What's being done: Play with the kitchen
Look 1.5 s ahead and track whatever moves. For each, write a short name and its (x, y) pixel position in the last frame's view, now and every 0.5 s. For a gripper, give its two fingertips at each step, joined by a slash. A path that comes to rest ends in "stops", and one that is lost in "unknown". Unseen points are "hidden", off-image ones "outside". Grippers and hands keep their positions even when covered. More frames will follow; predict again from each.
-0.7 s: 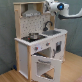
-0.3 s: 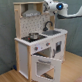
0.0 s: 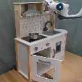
gripper: (48, 7)/(48, 7) (49, 5)/(50, 8) (50, 4)/(53, 10) (52, 4)/(55, 10)

